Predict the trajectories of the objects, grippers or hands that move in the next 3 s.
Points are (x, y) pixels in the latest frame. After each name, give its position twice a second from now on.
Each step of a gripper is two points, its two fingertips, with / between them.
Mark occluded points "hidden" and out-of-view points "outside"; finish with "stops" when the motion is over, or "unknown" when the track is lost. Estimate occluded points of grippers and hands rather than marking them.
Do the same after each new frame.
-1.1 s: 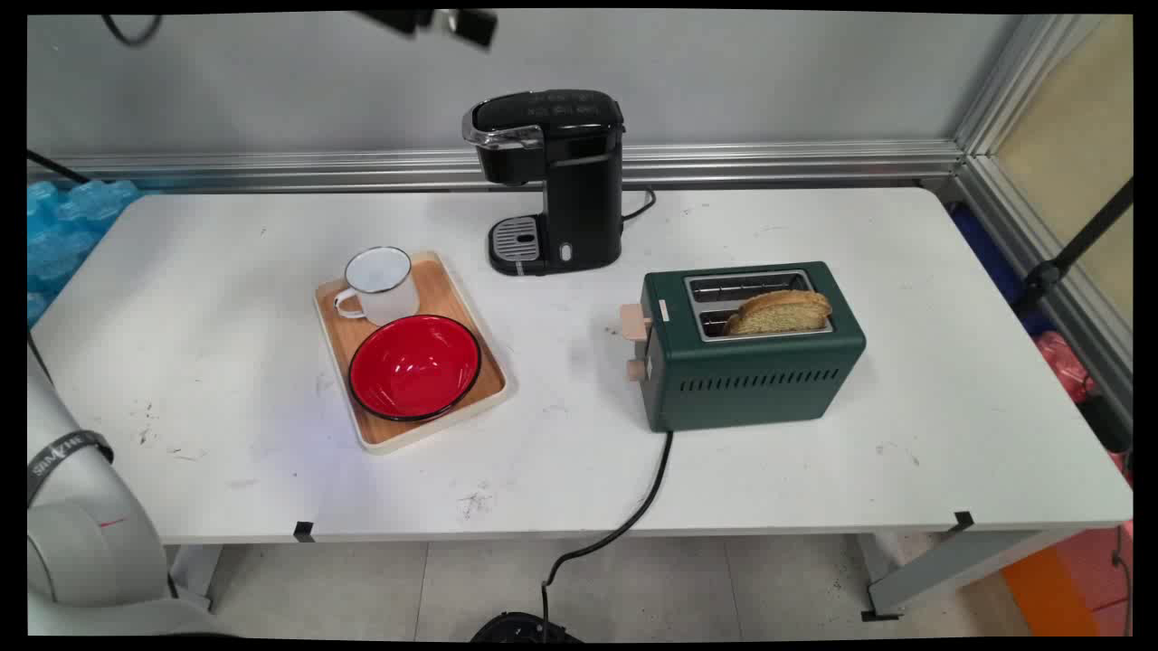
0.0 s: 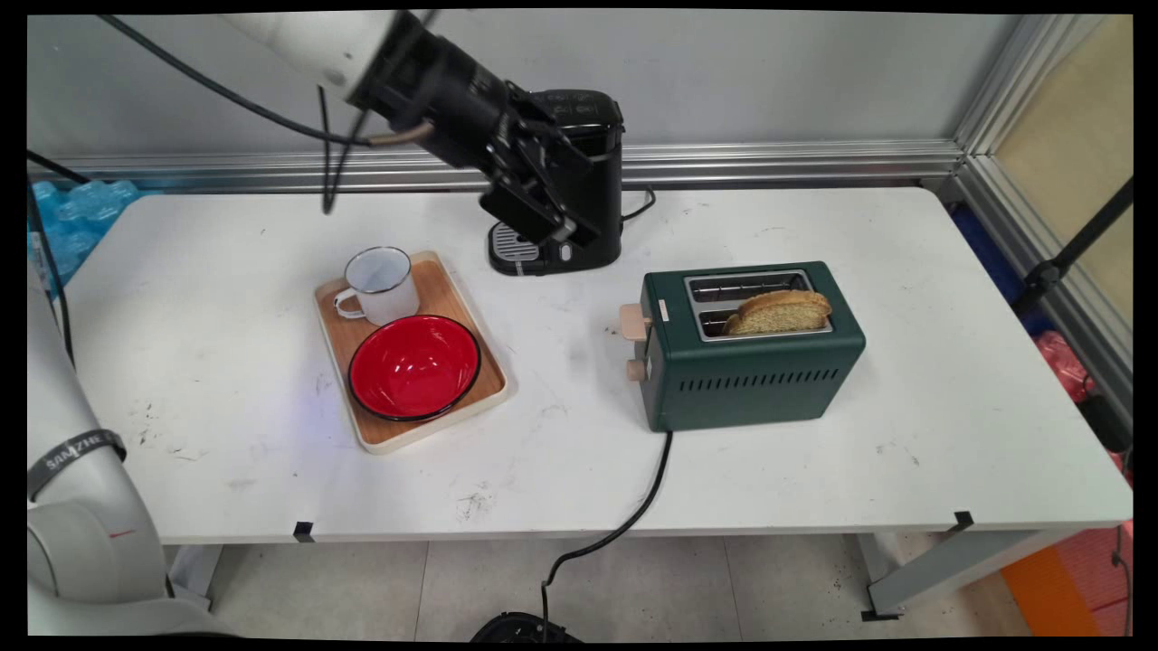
beige toaster lever: (633, 322) (633, 322) (633, 322) (633, 328) (634, 338) (636, 349) (637, 354)
robot gripper: (588, 242)/(593, 235) (613, 278)/(619, 271) (627, 300)/(634, 292) (631, 319)/(637, 310) (631, 334)/(637, 325) (633, 345)/(638, 336) (635, 351)/(640, 342)

